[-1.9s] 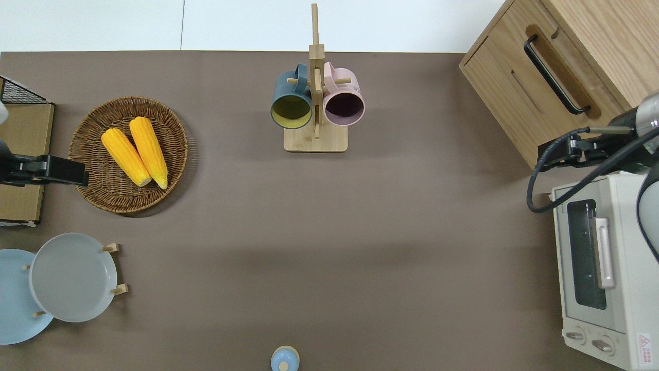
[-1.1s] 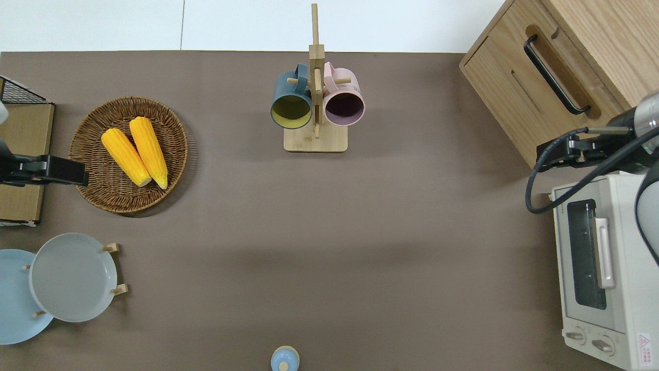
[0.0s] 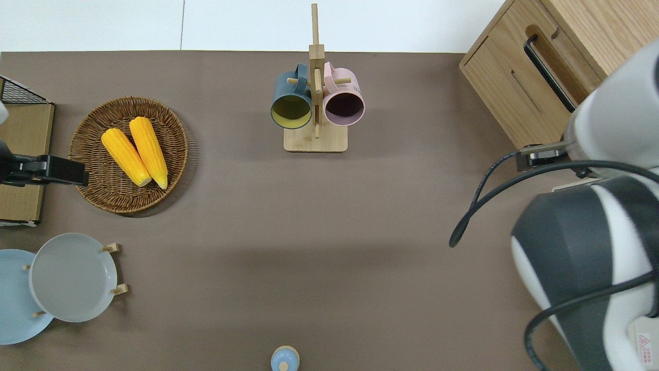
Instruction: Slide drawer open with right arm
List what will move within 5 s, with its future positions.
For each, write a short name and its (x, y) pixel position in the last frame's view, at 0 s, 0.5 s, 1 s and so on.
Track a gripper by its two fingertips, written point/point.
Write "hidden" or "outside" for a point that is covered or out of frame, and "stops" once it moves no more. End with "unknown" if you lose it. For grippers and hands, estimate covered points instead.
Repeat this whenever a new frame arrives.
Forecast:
wooden drawer with black handle: (616, 44) (616, 44) (616, 44) (616, 44) (616, 44) (616, 44) (616, 44) (616, 44) (616, 44) (614, 46) (602, 53)
right gripper: (521, 156)/(521, 166) (614, 128)/(606, 136) (599, 107)/(591, 113) (588, 95)/(580, 101) (572, 70)/(563, 77) (570, 61)/(562, 68) (571, 61)/(563, 68) (569, 60)/(562, 68) (561, 66)/(557, 72) (557, 70)/(554, 74) (543, 78)/(540, 83)

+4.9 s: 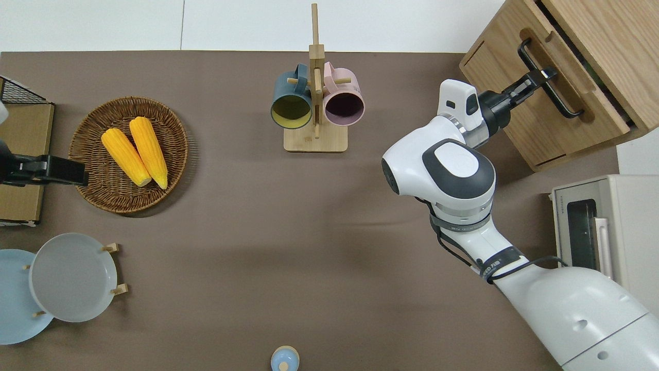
wooden drawer with black handle: (610, 48) (581, 65) (555, 80) (540, 89) (521, 102) (514, 107) (511, 108) stops
small green carton: hidden hidden (542, 105) (527, 114) (507, 127) (500, 132) stops
right gripper: (552, 73)/(549, 77) (520, 93)/(517, 97) (490, 111)/(488, 116) (474, 122)/(472, 126) (453, 137)/(451, 141) (445, 143)/(443, 147) (446, 144)/(442, 148) (446, 146)/(440, 151) (436, 156)/(430, 161) (442, 166)/(436, 171) (483, 171)/(477, 178)

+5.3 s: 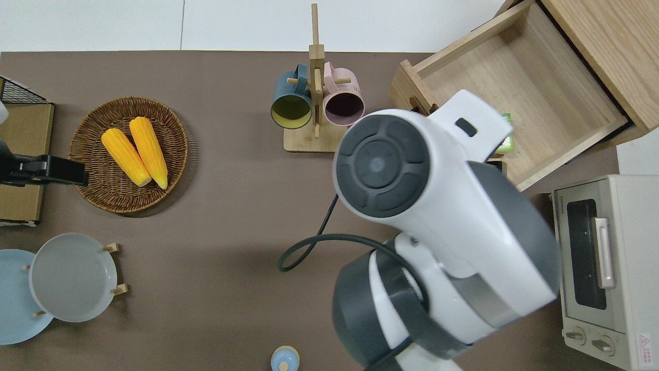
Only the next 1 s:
right gripper: (504, 167)/(496, 173) (444, 159)/(444, 169) (509, 157)/(509, 168)

